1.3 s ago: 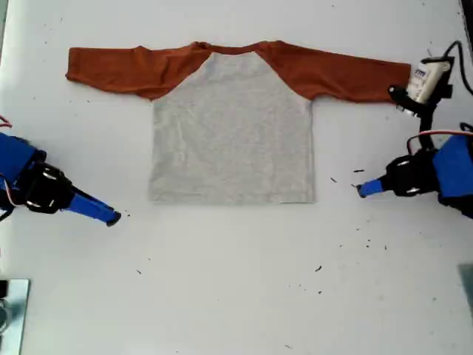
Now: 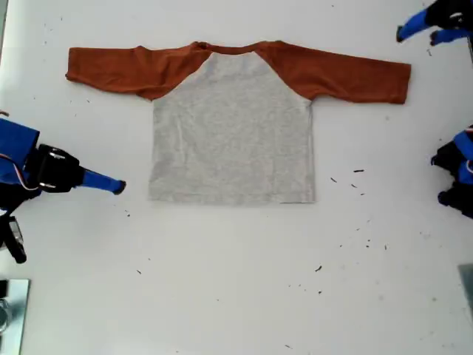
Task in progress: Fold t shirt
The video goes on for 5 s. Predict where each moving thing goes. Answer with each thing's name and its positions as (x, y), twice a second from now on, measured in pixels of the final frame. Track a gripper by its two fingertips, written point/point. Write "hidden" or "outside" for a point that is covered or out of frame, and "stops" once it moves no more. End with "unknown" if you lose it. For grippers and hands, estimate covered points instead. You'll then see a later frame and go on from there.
gray shirt with rust-orange sleeves: (234, 112) (242, 109) (250, 105) (240, 104) (234, 111) stops
robot's left gripper: (120, 191)/(120, 191) (120, 191)/(120, 191) (120, 191)/(120, 191) (120, 191)/(120, 191) (120, 190)/(120, 190) (119, 194)/(119, 194) (107, 197)/(107, 197) (96, 144)/(96, 144) (65, 51)/(87, 25) (85, 78)/(104, 59) (84, 57)/(85, 57)
robot's right gripper: (436, 35)/(413, 31) (424, 62)/(395, 60) (416, 35)/(413, 35) outside/(336, 1) (265, 86)/(246, 95) (357, 137)/(354, 137) (371, 153)/(368, 153) stops

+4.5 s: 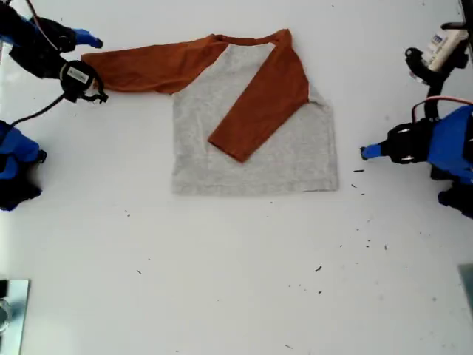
gray shirt with rust-orange sleeves: (234, 112) (231, 113) (243, 119) (253, 125) (256, 129) (256, 129) (256, 129) (256, 129) (256, 128) (258, 166) (252, 172)
robot's left gripper: (83, 76)/(102, 57) (86, 62)/(87, 62) (120, 25)/(120, 24) (257, 101)/(266, 101) (177, 78)/(184, 77) (118, 138)/(118, 138) (141, 122)/(168, 119) (166, 176)/(190, 179) (184, 183)/(185, 183) (183, 215)/(183, 215) (180, 227)/(180, 227)
robot's right gripper: (370, 153)/(367, 154) (370, 154)/(367, 154) (370, 154)/(367, 154) (370, 154)/(367, 154) (370, 154)/(367, 154) (370, 154)/(367, 154) (358, 125)/(325, 133) (340, 147)/(316, 153) (326, 159)/(321, 160) (332, 184)/(330, 185) (312, 183)/(309, 184)

